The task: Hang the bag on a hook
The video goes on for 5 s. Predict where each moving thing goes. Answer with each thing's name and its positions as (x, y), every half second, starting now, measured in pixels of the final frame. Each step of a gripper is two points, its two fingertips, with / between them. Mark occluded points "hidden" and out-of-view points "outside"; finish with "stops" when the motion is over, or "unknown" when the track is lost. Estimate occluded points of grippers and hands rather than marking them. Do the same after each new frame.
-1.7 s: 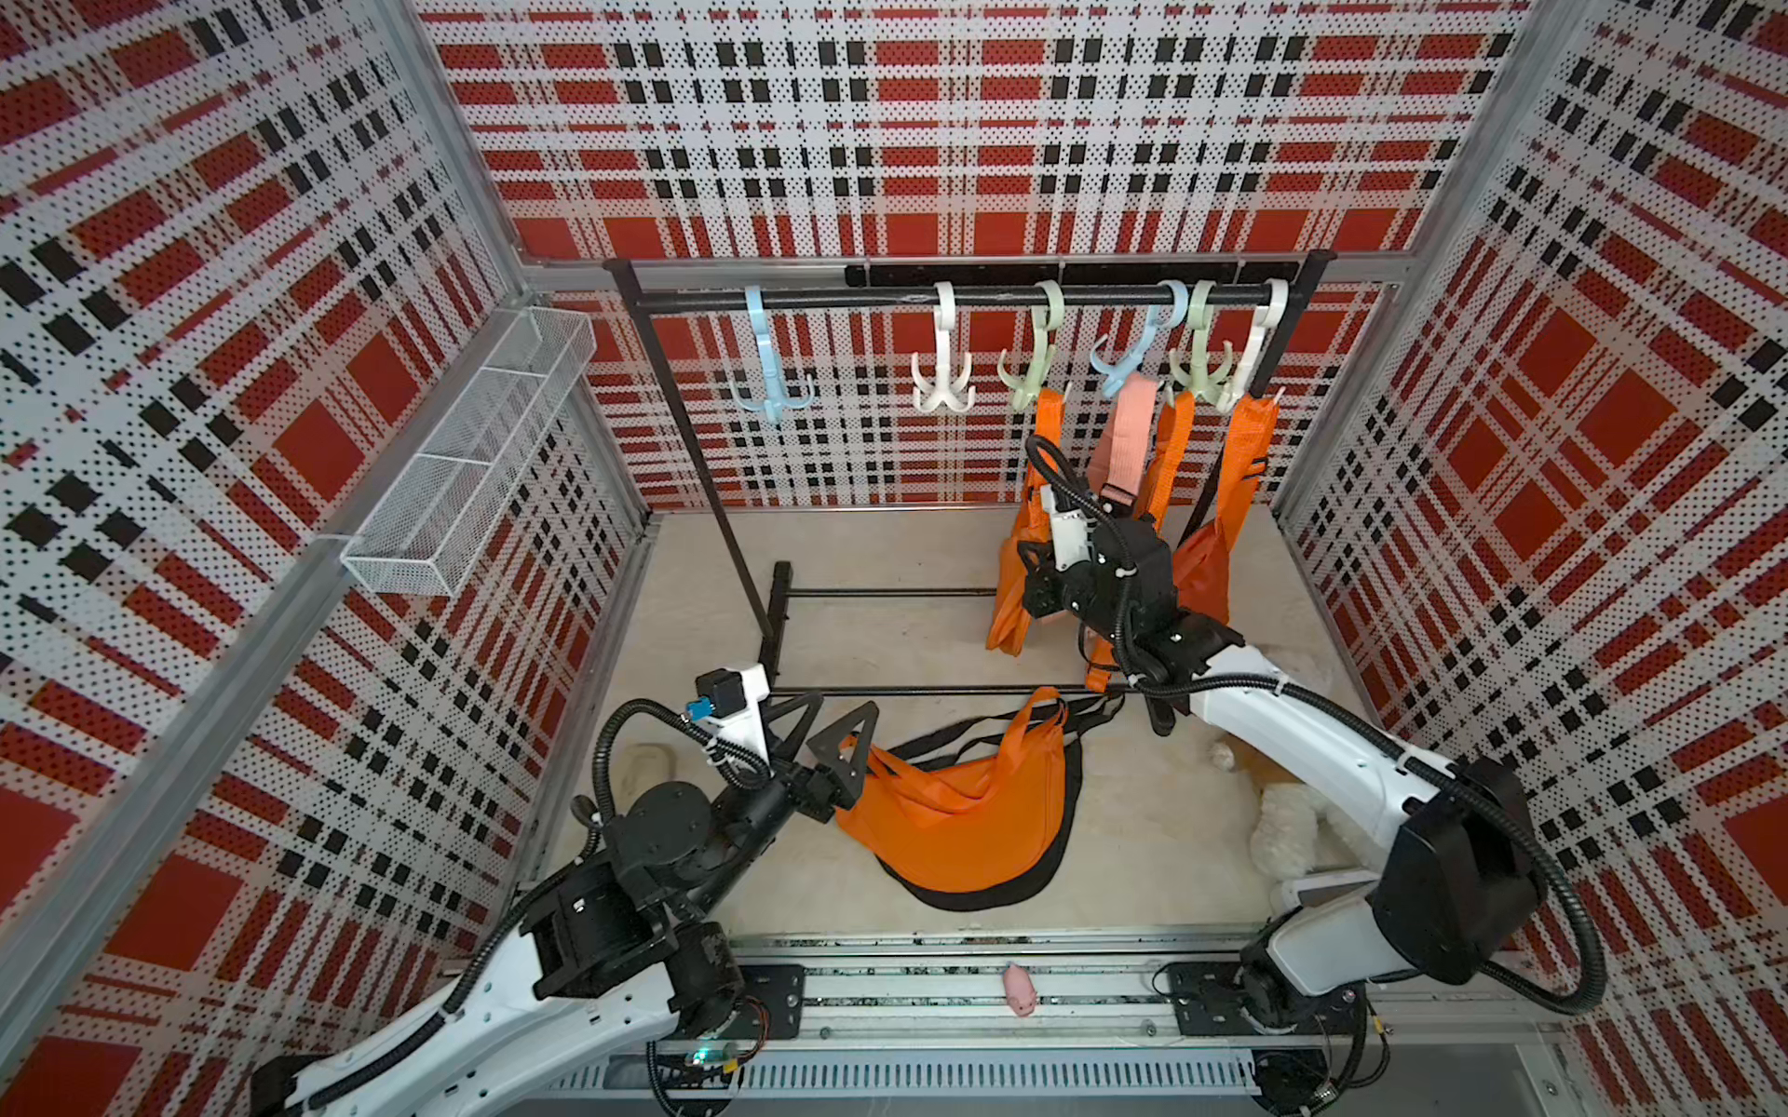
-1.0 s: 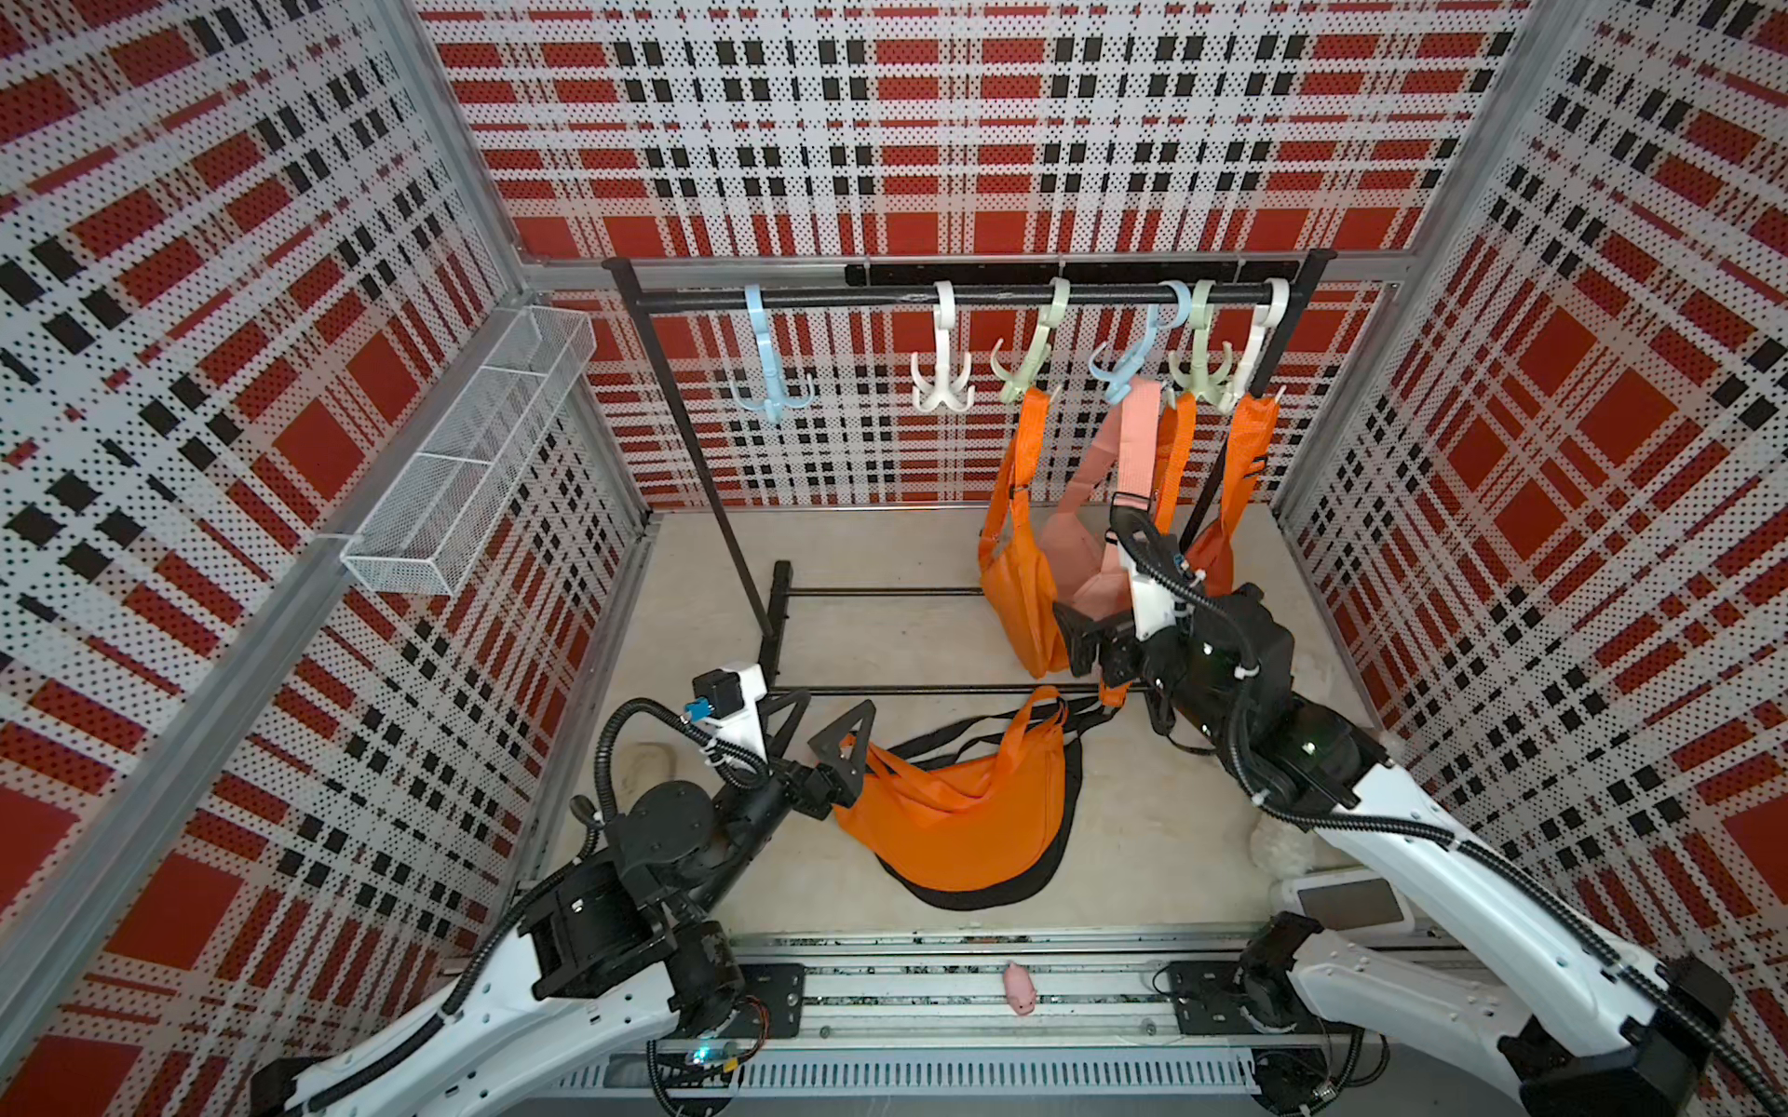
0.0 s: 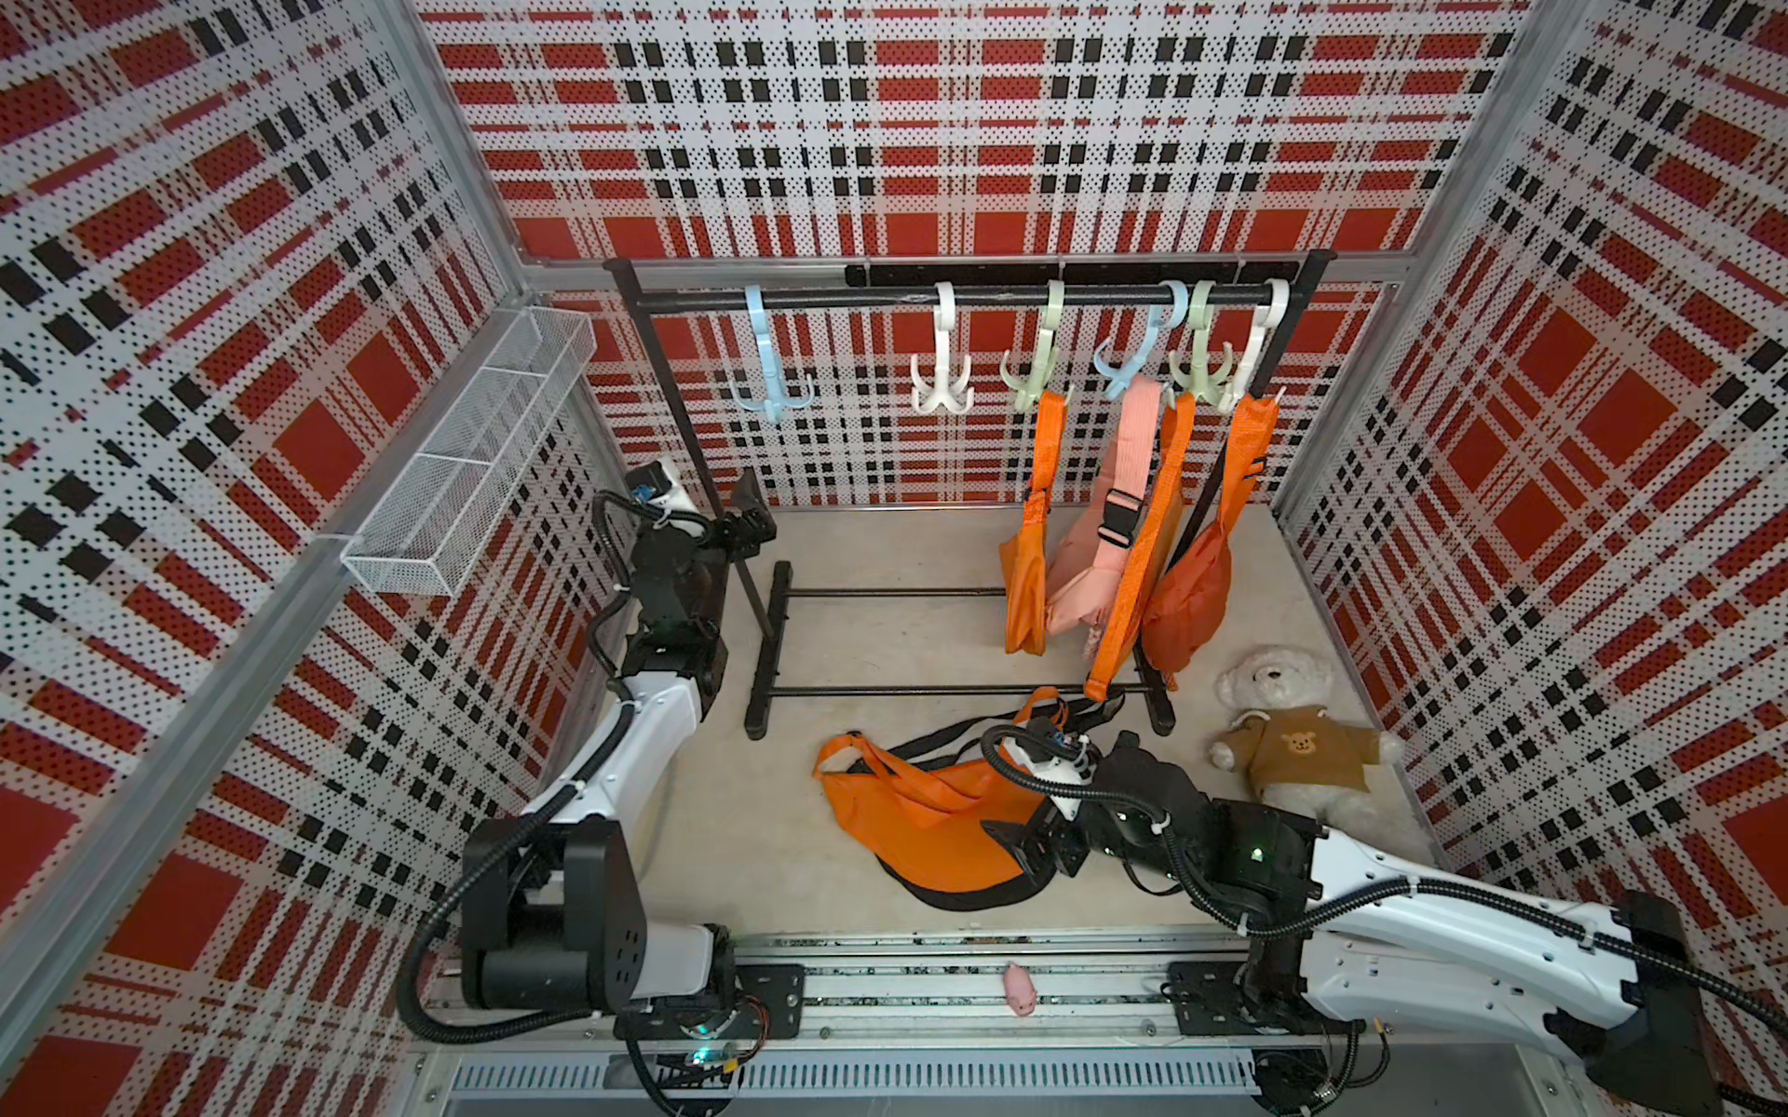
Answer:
orange sling bag: (961, 810) (961, 810) (961, 810) (961, 810) (961, 810) (961, 810) (961, 810) (972, 723) (982, 670) (986, 665) (1020, 656)
robot's left gripper: (680, 494)/(748, 473) (697, 463)/(723, 458) (703, 482)/(717, 481) (698, 515)/(713, 514) (645, 533)/(731, 516) (602, 568)/(689, 538) (592, 599)/(683, 573) (673, 611)/(751, 610) (909, 697)/(981, 727) (966, 670)/(1031, 682) (1006, 671)/(1020, 673)
robot's right gripper: (984, 823)/(1032, 756) (995, 810)/(1046, 746) (992, 815)/(1042, 749) (963, 886)/(994, 806) (932, 917)/(945, 868) (922, 896)/(933, 862) (926, 876)/(928, 872) (988, 762)/(990, 759) (1032, 704)/(1034, 701) (1019, 715)/(1022, 713) (1012, 722)/(1015, 719)

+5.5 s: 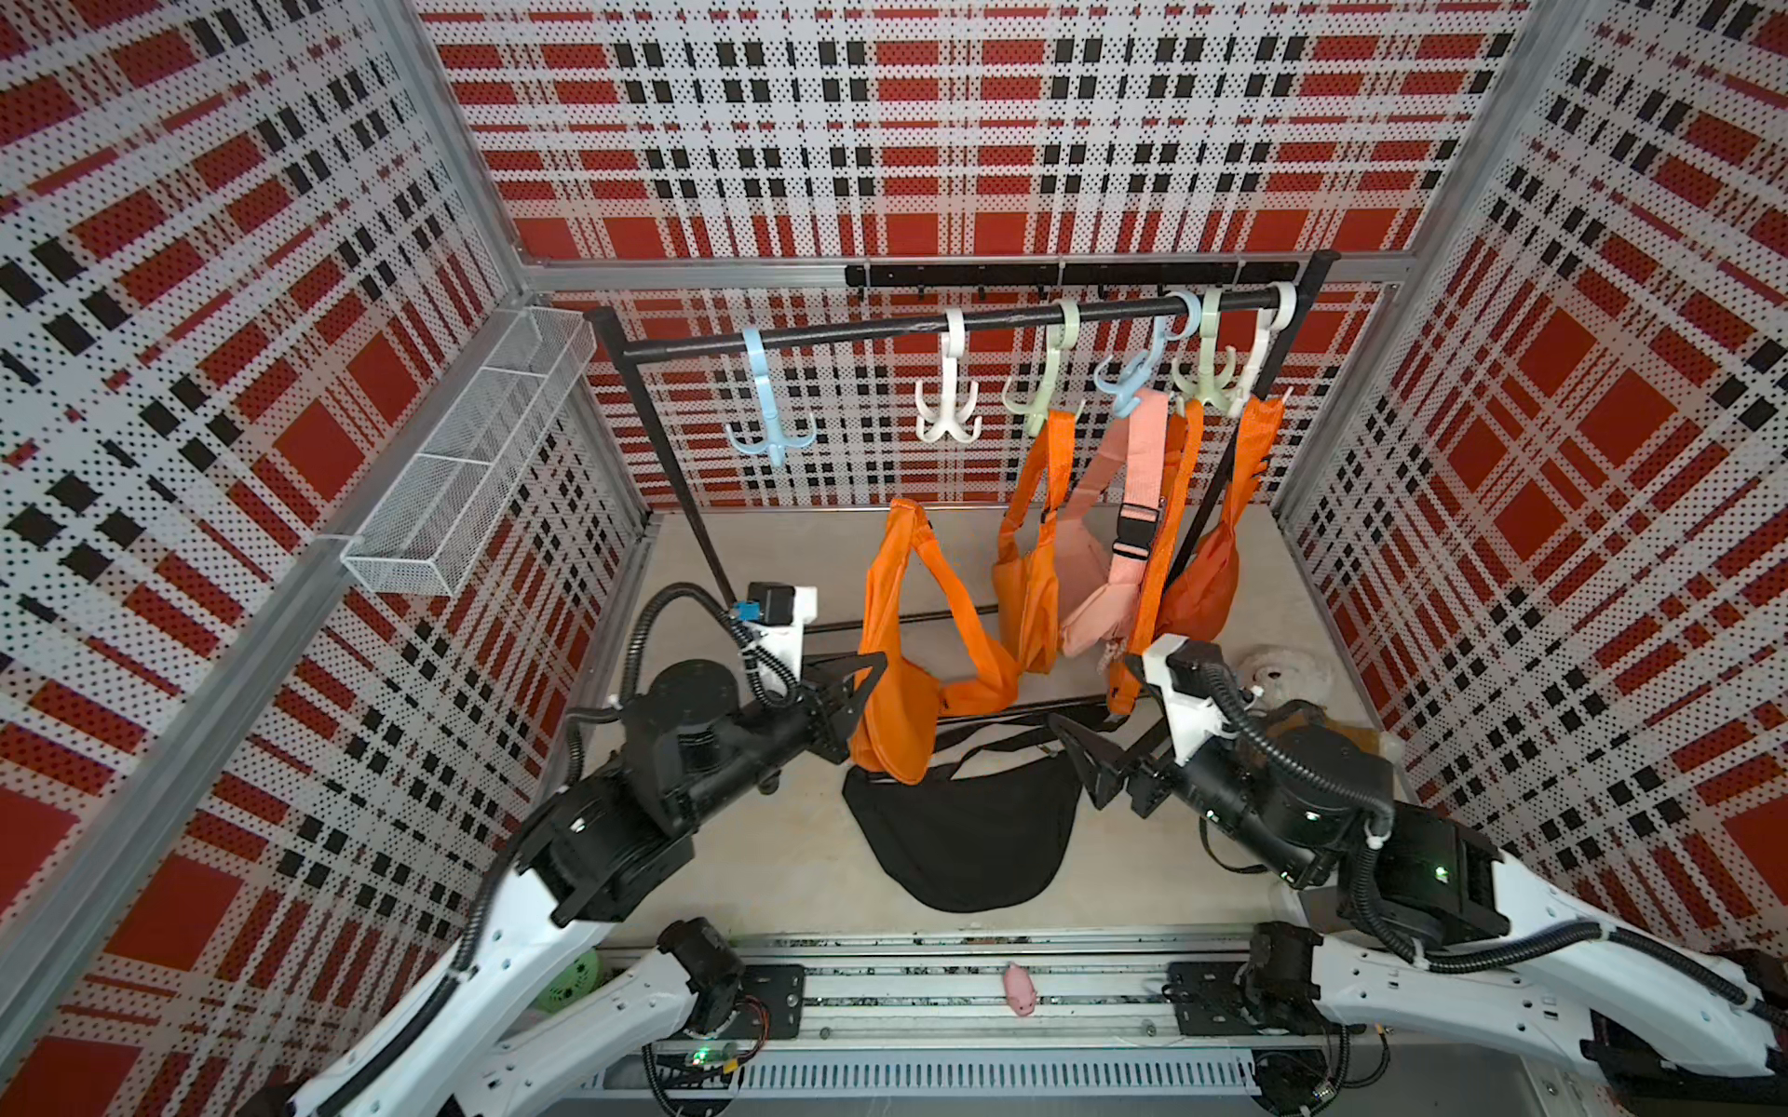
orange sling bag: (911, 670) (894, 716) (884, 735) (872, 757) (875, 757) (903, 715) (942, 673) (934, 657) (951, 686) (953, 678) (939, 550)
robot's left gripper: (879, 658)/(887, 661) (849, 712)/(855, 718) (835, 733)/(841, 740) (819, 755)/(824, 763) (779, 777)/(783, 786) (832, 722)/(837, 728) (882, 691)/(887, 697) (878, 664)/(884, 668) (918, 700)/(924, 704) (891, 707)/(944, 730) (821, 708)/(891, 729)
robot's right gripper: (1047, 716)/(1117, 660) (1004, 702)/(1064, 627) (951, 667)/(990, 594) (907, 623)/(933, 586) (1007, 523)/(1009, 522) (1018, 465)/(1020, 463) (994, 422)/(997, 421) (983, 417)/(985, 415) (989, 445)/(994, 442) (1002, 470)/(1048, 445) (998, 567)/(1057, 527)

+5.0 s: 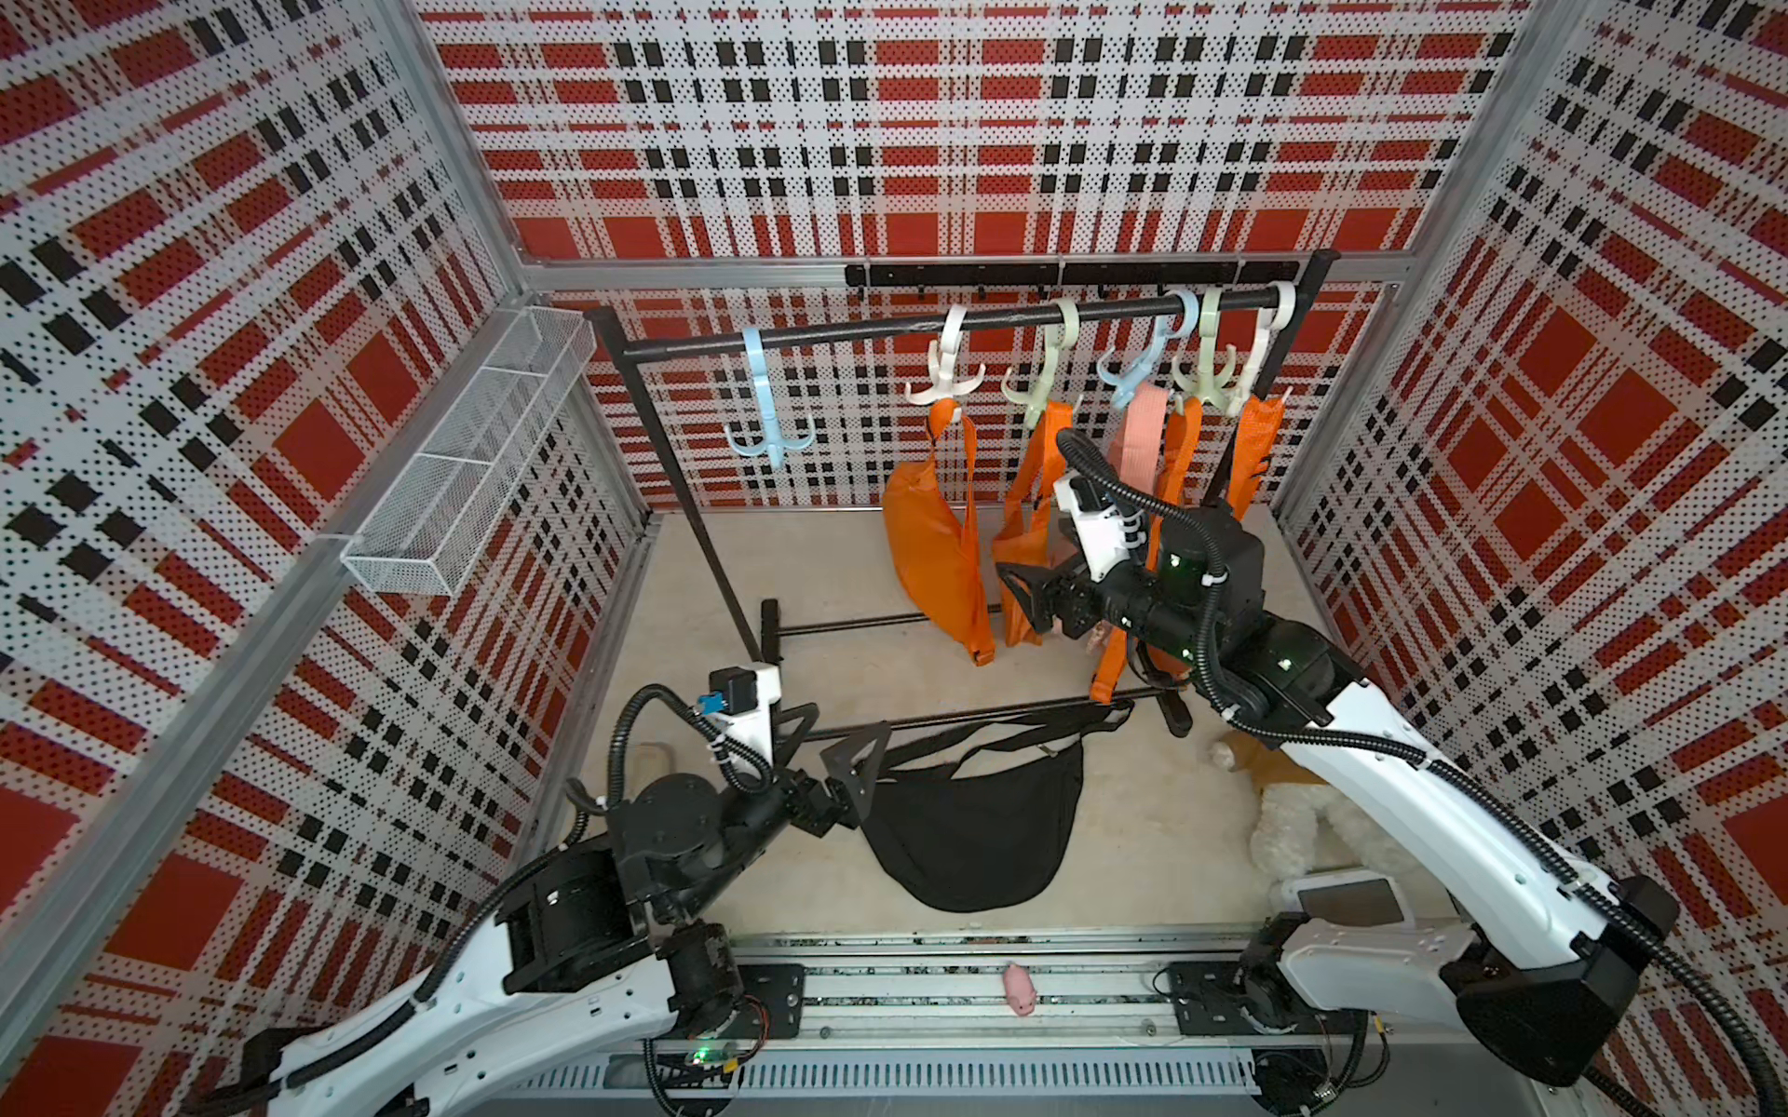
orange sling bag: (939, 550) (961, 598) (911, 623) (950, 581) (947, 614) (926, 598) (933, 572) (915, 596) stops
black sling bag: (967, 824) (967, 824) (967, 824) (967, 824) (967, 824) (950, 754) (933, 681) (919, 679) (862, 677) (821, 709) (863, 763)
robot's left gripper: (821, 708)/(891, 729) (706, 701)/(780, 704) (736, 645)/(823, 642) (716, 677)/(781, 656) (708, 686)/(773, 665) (718, 686)/(782, 670) (840, 708)/(896, 719) (890, 676)/(940, 679) (824, 663)/(831, 663) (815, 725)/(821, 730) (827, 762)/(832, 769)
robot's right gripper: (998, 567)/(1057, 527) (960, 647)/(1014, 599) (906, 806)/(946, 732) (920, 930)/(944, 863) (930, 902)/(935, 891) (929, 845)/(931, 842) (916, 725)/(919, 722) (907, 735)/(910, 732) (875, 730)/(884, 715) (948, 670)/(991, 607) (930, 694)/(957, 624)

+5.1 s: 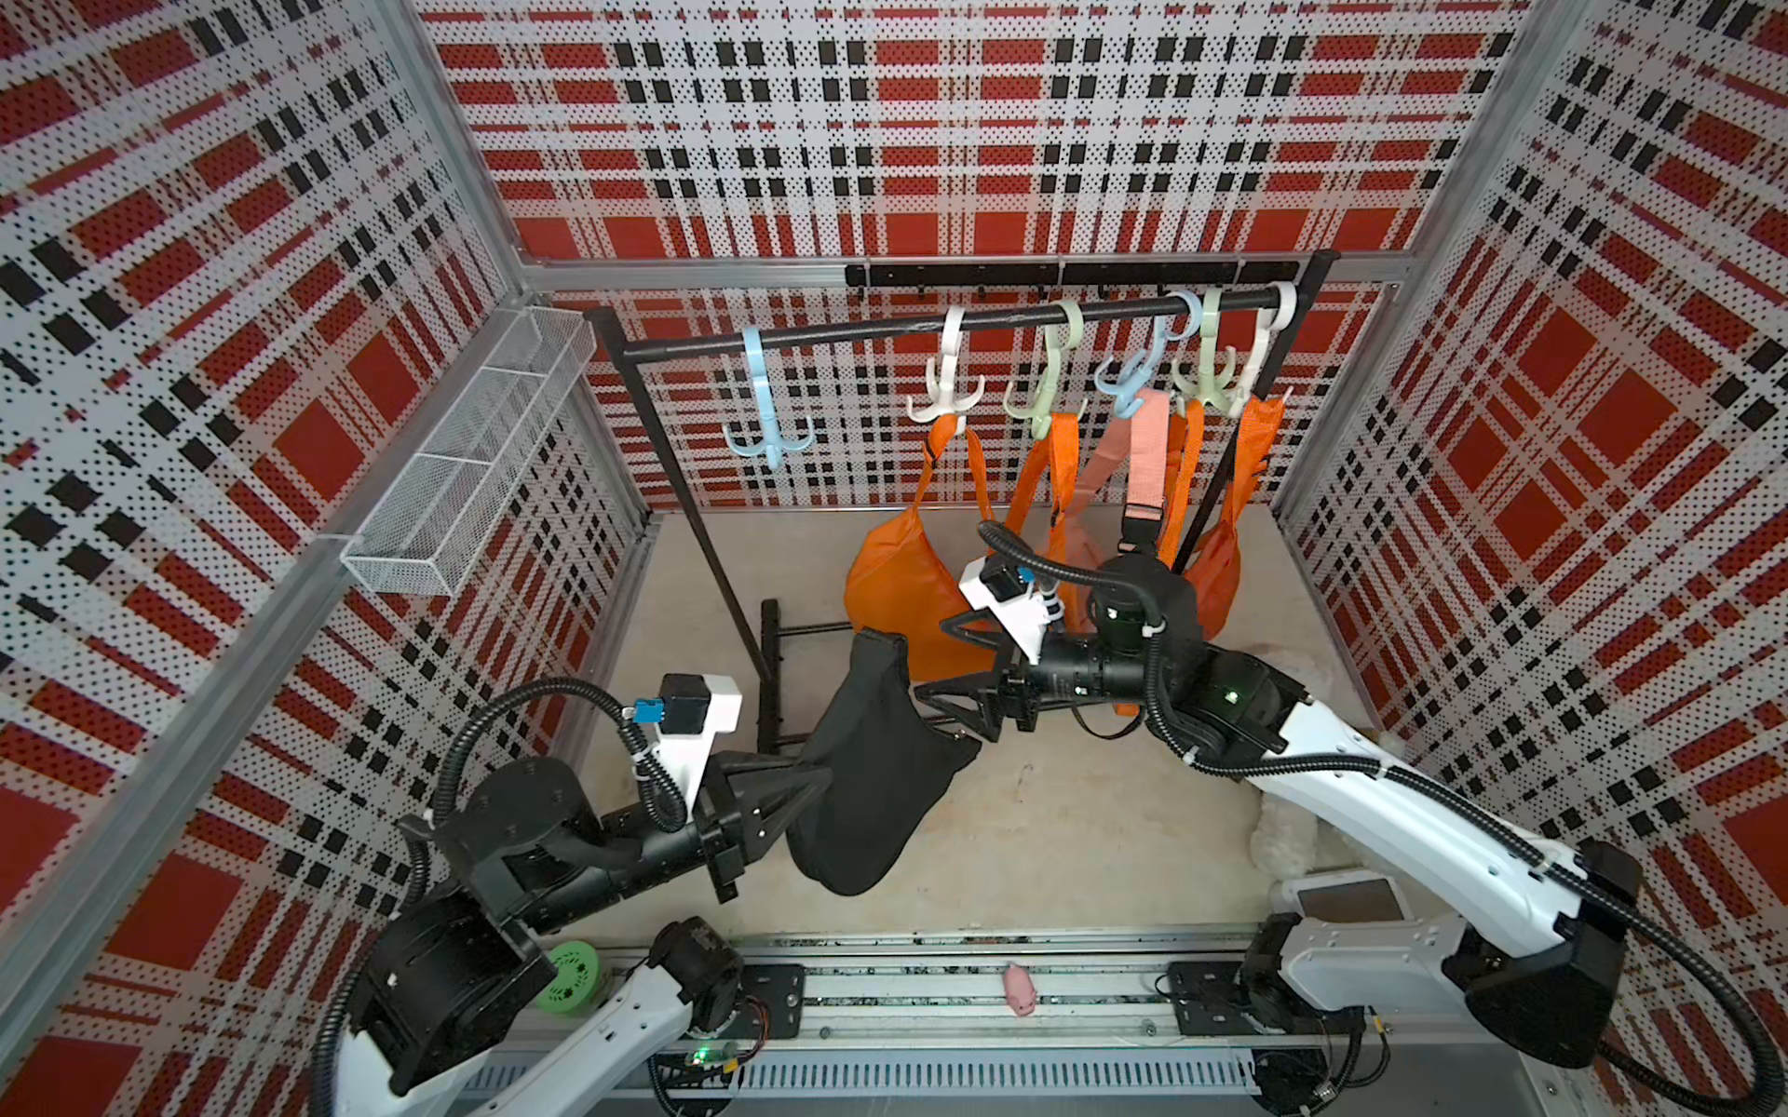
black sling bag: (872, 774) (877, 790) (875, 787) (819, 726) (789, 683) (763, 649) (734, 624) (713, 609) stops
robot's left gripper: (828, 765)/(833, 772) (820, 781)/(824, 789) (814, 793)/(819, 800) (761, 750)/(767, 755) (722, 691)/(730, 694) (700, 675)/(708, 679) (673, 645)/(680, 648) (668, 624)/(674, 627) (660, 609)/(665, 612) (672, 623)/(677, 626) (651, 589)/(655, 592)
robot's right gripper: (916, 695)/(940, 632) (891, 681)/(904, 639) (908, 590)/(909, 588) (874, 509)/(876, 507) (814, 506)/(816, 504) (818, 477)/(820, 475) (808, 472)/(811, 469) (806, 469)/(809, 467) (817, 433)/(819, 431) (801, 461)/(804, 459) (804, 441)/(807, 439)

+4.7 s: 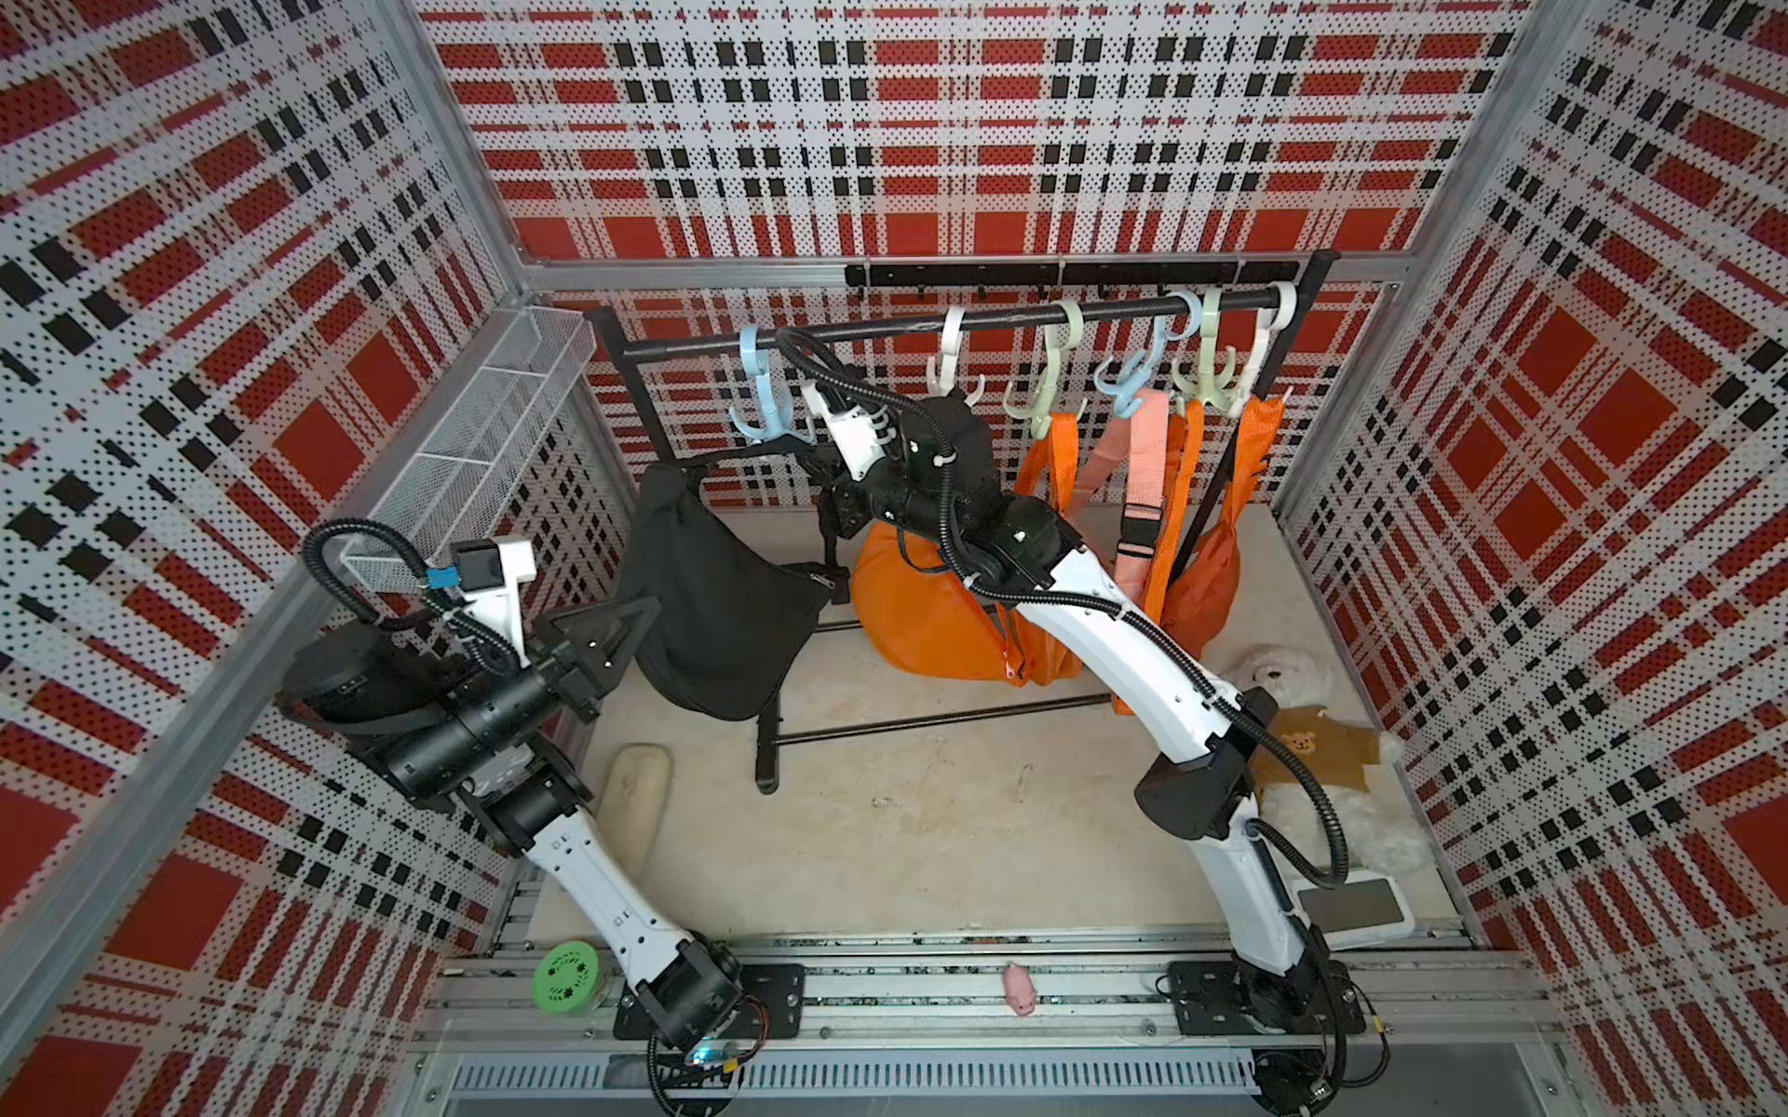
black sling bag: (715, 598) (715, 593) (722, 594) (725, 588) (735, 587) (748, 594) (761, 602) (774, 640) (787, 697) stops
robot's left gripper: (660, 604)/(664, 607) (658, 592)/(662, 596) (673, 607)/(677, 611) (664, 586)/(668, 590) (694, 620)/(700, 626) (731, 577)/(743, 577) (712, 591)/(723, 591) (756, 603)/(766, 603) (742, 629)/(795, 628) (713, 679)/(804, 683) (722, 712)/(802, 709)
robot's right gripper: (801, 453)/(803, 451) (810, 431)/(813, 429) (811, 426)/(814, 425) (808, 422)/(811, 420) (813, 425)/(816, 424) (838, 422)/(841, 420) (840, 392)/(843, 390) (823, 436)/(826, 434) (811, 513)/(842, 484) (941, 562)/(1013, 505) (1166, 705)/(1245, 701)

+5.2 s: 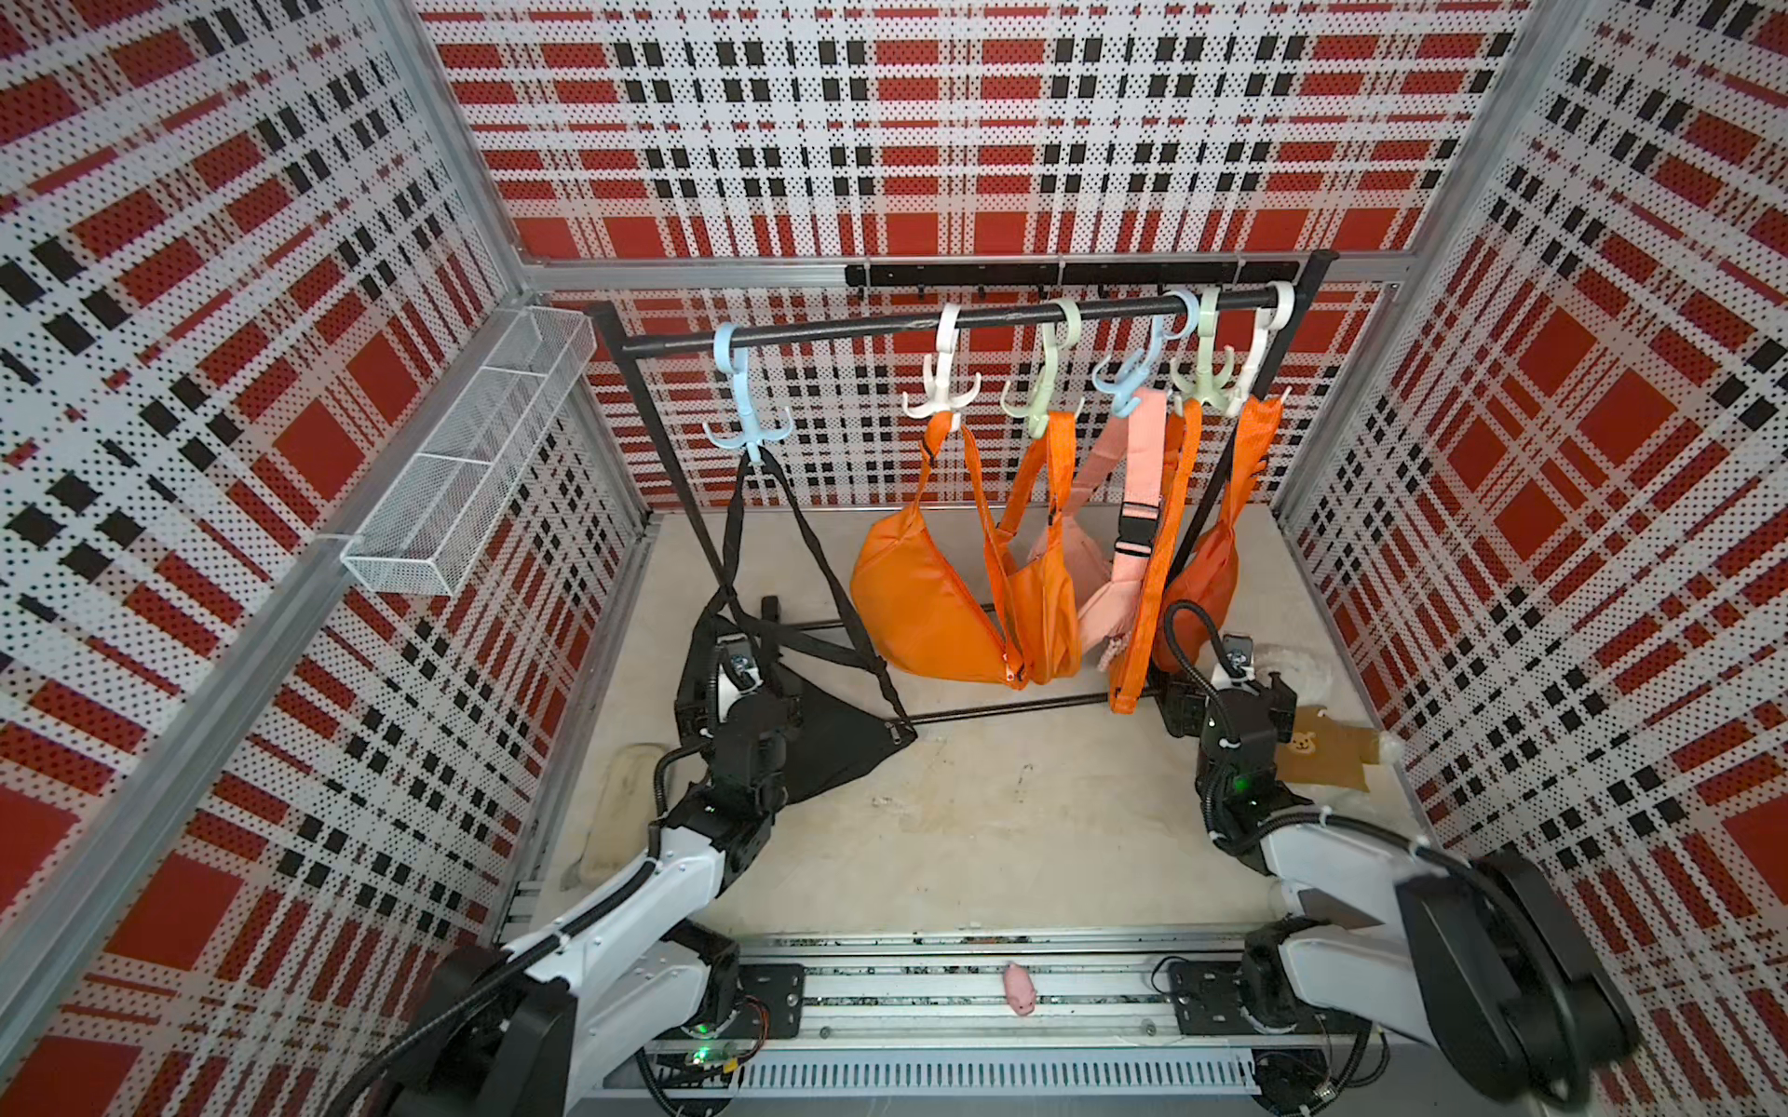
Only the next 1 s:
robot's left gripper: (696, 682)/(774, 668) (697, 678)/(768, 669) (720, 643)/(790, 641)

